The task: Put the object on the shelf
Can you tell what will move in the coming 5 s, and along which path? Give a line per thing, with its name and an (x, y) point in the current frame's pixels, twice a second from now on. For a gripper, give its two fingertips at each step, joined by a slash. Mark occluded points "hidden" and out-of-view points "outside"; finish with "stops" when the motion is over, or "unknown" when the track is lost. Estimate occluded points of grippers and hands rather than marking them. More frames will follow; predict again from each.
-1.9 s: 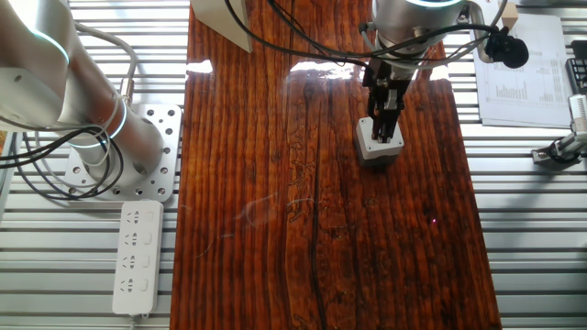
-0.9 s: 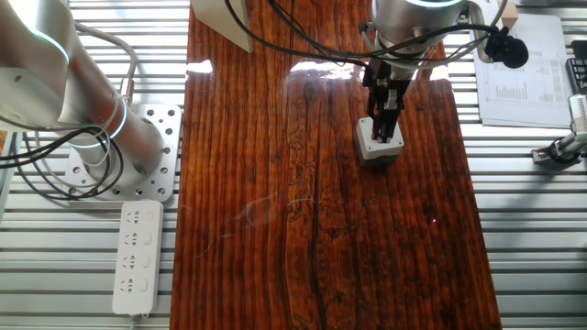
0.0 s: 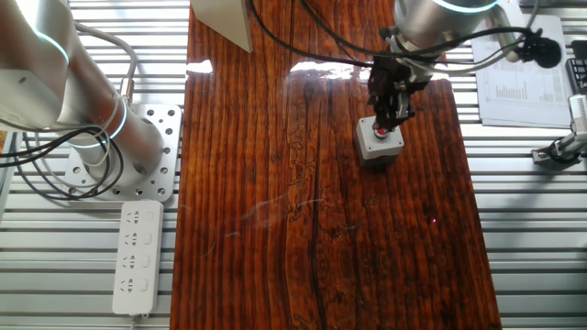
gripper: (371, 102)/(378, 129) (376, 117)/(376, 118) (379, 116)/(379, 116) (379, 115)/(379, 115) (379, 115)/(379, 115) (379, 115)/(379, 115) (379, 115)/(379, 115) (379, 115)/(380, 117) (383, 117)/(387, 126) (385, 110)/(392, 130) (389, 103)/(401, 137)

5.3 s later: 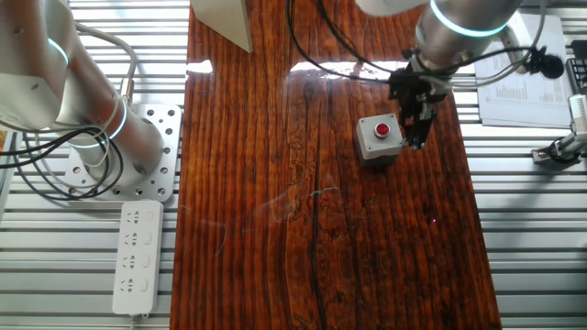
grey box with red push button: (379, 141) (379, 141) (379, 141) (379, 141) (379, 141) (379, 139) (373, 118) (368, 96) (364, 83) (363, 83) (363, 75)
gripper: (393, 103)/(406, 145) (391, 108)/(403, 150) (383, 113)/(396, 155) (381, 115)/(393, 156) (380, 121)/(390, 154) (381, 121)/(390, 152) (381, 100)/(392, 132) (371, 70)/(382, 101) (367, 63)/(378, 95) (366, 63)/(379, 94) (366, 55)/(383, 85)

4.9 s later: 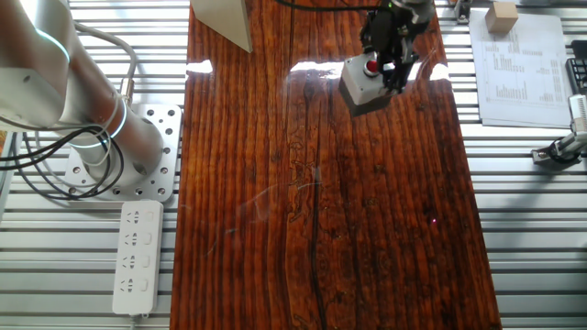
grey box with red push button: (365, 83) (356, 42) (353, 27) (353, 21) (353, 14) hidden hidden hidden hidden hidden hidden
gripper: (367, 61)/(383, 92) (355, 12)/(369, 45) (353, 6)/(367, 36) (351, 6)/(369, 36) outside/(369, 14) outside outside outside outside outside outside

